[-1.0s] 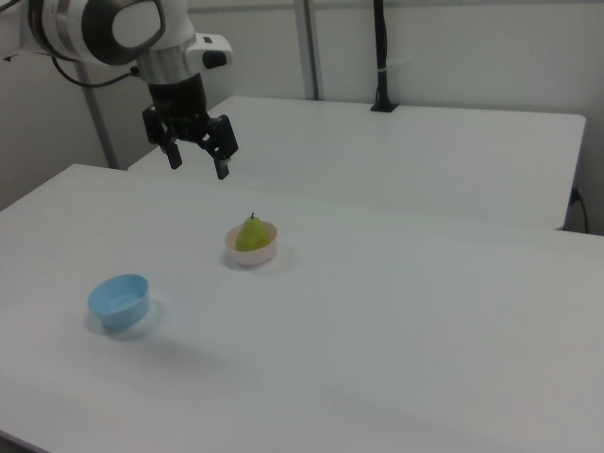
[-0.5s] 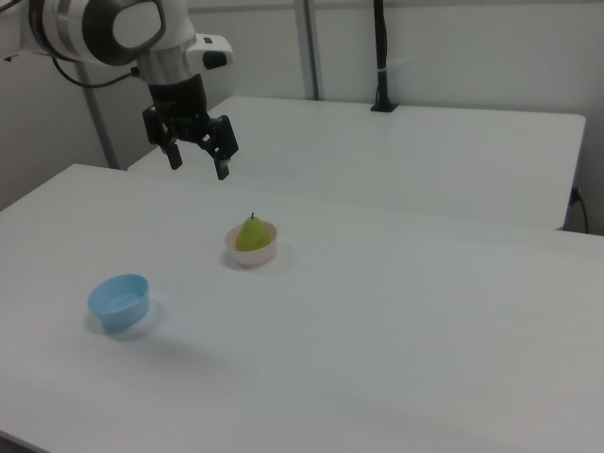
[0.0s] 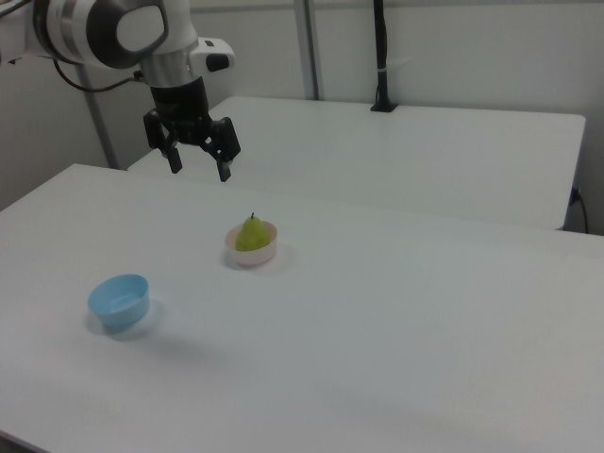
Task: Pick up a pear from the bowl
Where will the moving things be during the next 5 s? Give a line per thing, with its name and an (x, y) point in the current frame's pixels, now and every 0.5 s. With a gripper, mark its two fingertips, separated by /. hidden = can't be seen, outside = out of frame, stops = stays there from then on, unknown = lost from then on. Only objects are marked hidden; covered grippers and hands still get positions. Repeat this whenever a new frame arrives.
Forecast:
green pear: (253, 239) (253, 239) (253, 239) (253, 239) (253, 238) (254, 238) (251, 222) (249, 191) (298, 207) (348, 223) (385, 239)
gripper: (226, 179)/(181, 171) (239, 182)/(198, 179) (262, 208)/(225, 206) (270, 226)/(236, 225) (267, 234)/(242, 235) (266, 234)/(243, 235) (265, 219)/(242, 221) (259, 186)/(235, 187) (282, 178)/(257, 178) (351, 195)/(323, 197) (404, 245)/(375, 245)

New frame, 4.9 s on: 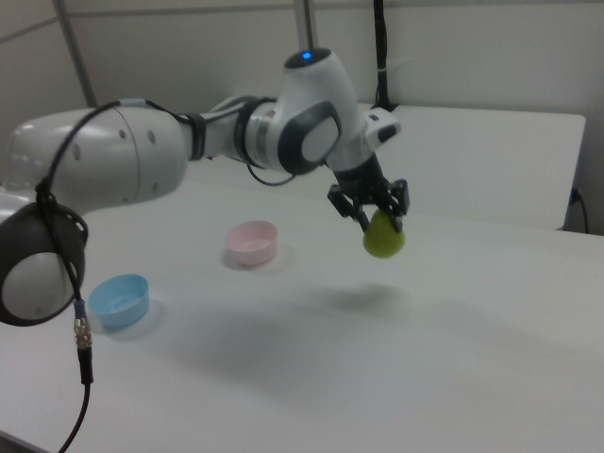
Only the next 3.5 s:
green pear: (383, 234) (389, 249) (394, 265) (400, 280) stops
gripper: (398, 228)/(369, 229) (410, 260)/(381, 260) (414, 275)/(386, 275) (418, 279)/(381, 278) (427, 263)/(383, 263) (397, 218)/(352, 217) (285, 157)/(241, 155) (204, 169)/(161, 161)

